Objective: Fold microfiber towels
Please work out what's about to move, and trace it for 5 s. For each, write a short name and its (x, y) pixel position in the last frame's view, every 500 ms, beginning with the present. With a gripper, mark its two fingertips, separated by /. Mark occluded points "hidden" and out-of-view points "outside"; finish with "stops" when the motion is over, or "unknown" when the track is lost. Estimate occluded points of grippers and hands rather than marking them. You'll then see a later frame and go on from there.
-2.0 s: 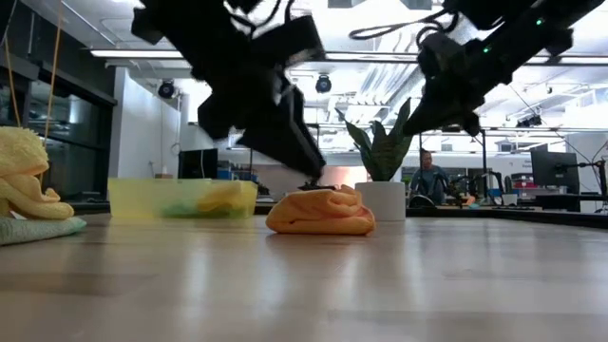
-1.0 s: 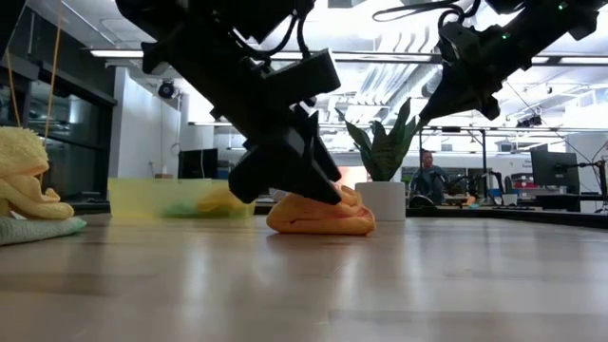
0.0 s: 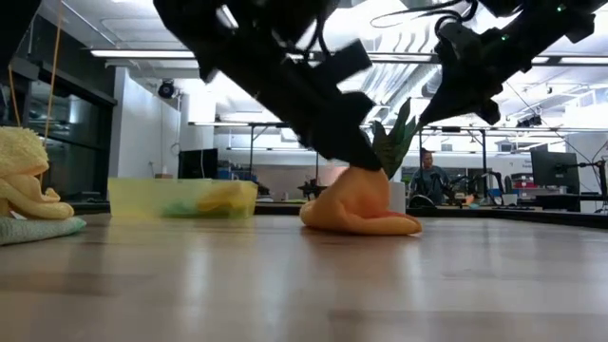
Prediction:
orange microfiber towel: (357, 206) (364, 215) (367, 215) (368, 213) (369, 213) (369, 213) (369, 213) (378, 212) (389, 211) (338, 172) (238, 122)
robot's left gripper: (380, 164)/(380, 164) (400, 200)/(401, 200) (406, 189)/(418, 191) (366, 148)/(378, 146) (285, 163)/(302, 135) (308, 222)/(333, 188) (307, 230)/(337, 198) (327, 236)/(355, 205) (347, 208)/(349, 206) (324, 146)/(324, 146) (231, 94)/(231, 94)
robot's right gripper: (421, 122)/(421, 122) (414, 131)/(414, 131) (413, 131)/(414, 131) (413, 131)/(413, 131) (413, 131)/(413, 131) (413, 131)/(413, 131) (413, 131)/(413, 131) (413, 131)/(413, 131) (413, 131)/(413, 131) (407, 124)/(407, 125) (407, 125)/(407, 125)

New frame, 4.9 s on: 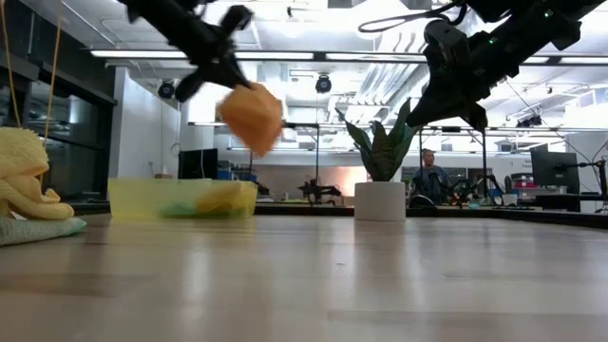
orange microfiber towel: (252, 117) (183, 143) (194, 158) (176, 185) (165, 193) (158, 197) (158, 197) (150, 199) stops
robot's left gripper: (251, 92)/(251, 92) (187, 120)/(187, 120) (189, 139)/(189, 139) (178, 167)/(178, 167) (163, 187)/(163, 187) (159, 191)/(162, 192) (160, 167)/(172, 173) (173, 164)/(181, 165) (228, 82)/(228, 82) (45, 3)/outside outside

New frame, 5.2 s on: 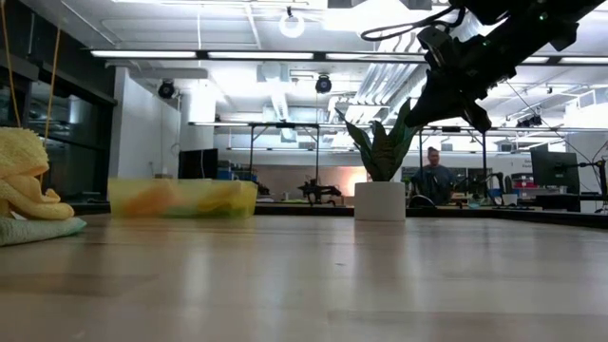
yellow microfiber towel: (19, 177) (19, 177) (19, 176) (28, 156) (106, 128) (237, 164) (303, 169) stops
robot's left gripper: outside outside outside outside (172, 8)/(172, 8) (277, 48)/(277, 48) (292, 82)/(292, 82) (297, 87)/(297, 87) (297, 86)/(297, 86) (300, 84)/(300, 84) (302, 82)/(302, 82)
robot's right gripper: (405, 125)/(405, 125) (406, 126)/(406, 126) (406, 126)/(406, 126) (406, 127)/(406, 127) (399, 118)/(399, 118) (392, 105)/(392, 105) (388, 120)/(391, 133) (378, 173)/(384, 186) (359, 198)/(364, 209) (355, 197)/(359, 207) (352, 196)/(354, 200)

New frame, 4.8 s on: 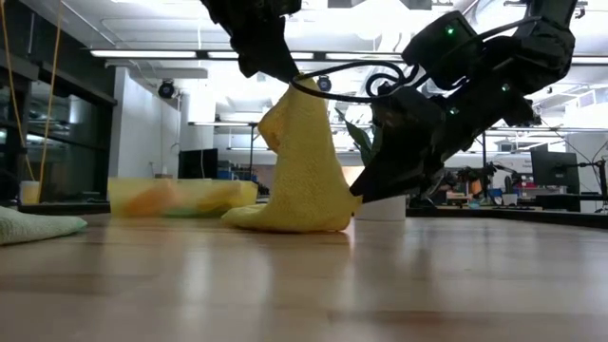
yellow microfiber towel: (300, 173) (301, 170) (326, 164) (370, 176) (404, 185) (399, 183) (393, 181) (368, 156) (330, 114) (323, 110) (317, 113)
robot's left gripper: (300, 84)/(300, 84) (304, 82)/(304, 82) (282, 88)/(283, 85) (292, 132)/(293, 123) (306, 202)/(303, 207) (310, 221)/(299, 227) (302, 222)/(302, 222) (237, 104)/(237, 104) (235, 33)/(235, 33) (229, 29)/(229, 29) (237, 29)/(237, 29)
robot's right gripper: (352, 195)/(355, 202) (354, 196)/(354, 196) (390, 105)/(390, 105) (418, 110)/(418, 110) (419, 113)/(419, 113) (420, 112)/(420, 112) (420, 112)/(420, 112) (418, 81)/(418, 81) (411, 36)/(411, 36) (410, 21)/(410, 21) (419, 34)/(419, 34)

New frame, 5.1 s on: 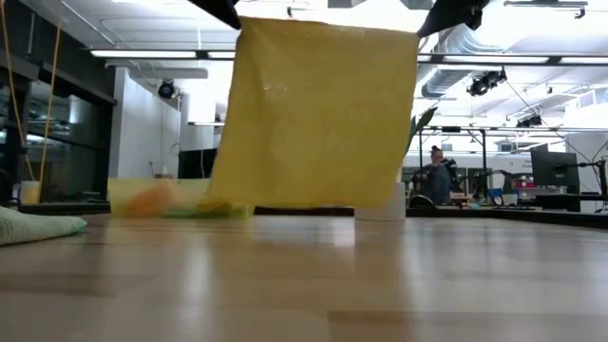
yellow microfiber towel: (316, 116) (294, 138) (251, 148) (277, 161) (266, 158) (265, 158) (264, 158) (257, 154) (242, 149) (226, 150) (238, 147)
robot's left gripper: (237, 31)/(237, 31) (242, 69)/(242, 69) (248, 33)/(248, 33) (247, 21)/(247, 21) (248, 24)/(248, 24) (247, 24)/(247, 24) (248, 24)/(248, 24) (248, 24)/(248, 24) (246, 18)/(246, 18) (215, 13)/(215, 13) (217, 13)/(217, 13)
robot's right gripper: (420, 37)/(420, 37) (422, 49)/(422, 49) (418, 38)/(418, 38) (395, 97)/(392, 105) (356, 156)/(360, 167) (325, 192)/(331, 195) (317, 191)/(320, 194) (306, 197)/(309, 200) (308, 198)/(313, 200) (307, 188)/(307, 189) (355, 164)/(355, 168)

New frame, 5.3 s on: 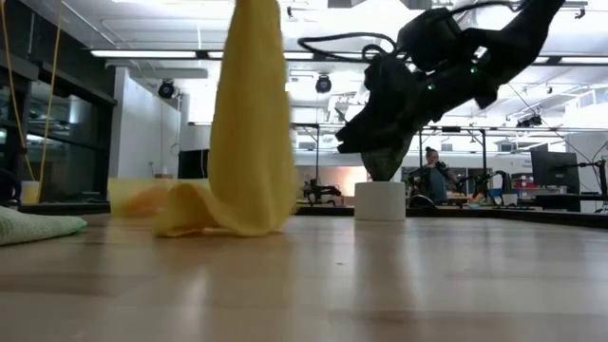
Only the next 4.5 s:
yellow microfiber towel: (245, 144) (265, 155) (274, 160) (275, 159) (278, 157) (280, 155) (296, 146) (321, 133) (337, 136) (341, 163)
robot's left gripper: outside (259, 22)/(259, 22) (258, 24)/(258, 24) (258, 26)/(258, 26) (259, 32)/(259, 32) (260, 34)/(260, 34) (260, 50)/(260, 50) (258, 65)/(258, 65) (243, 78)/(243, 78) (225, 115)/(225, 115)
robot's right gripper: (336, 140)/(338, 150) (360, 150)/(353, 162) (365, 208)/(356, 212) (345, 219)/(340, 221) (343, 214)/(338, 217) (346, 217)/(346, 218) (378, 83)/(378, 83) (399, 39)/(399, 39) (416, 61)/(416, 61) (452, 105)/(452, 105)

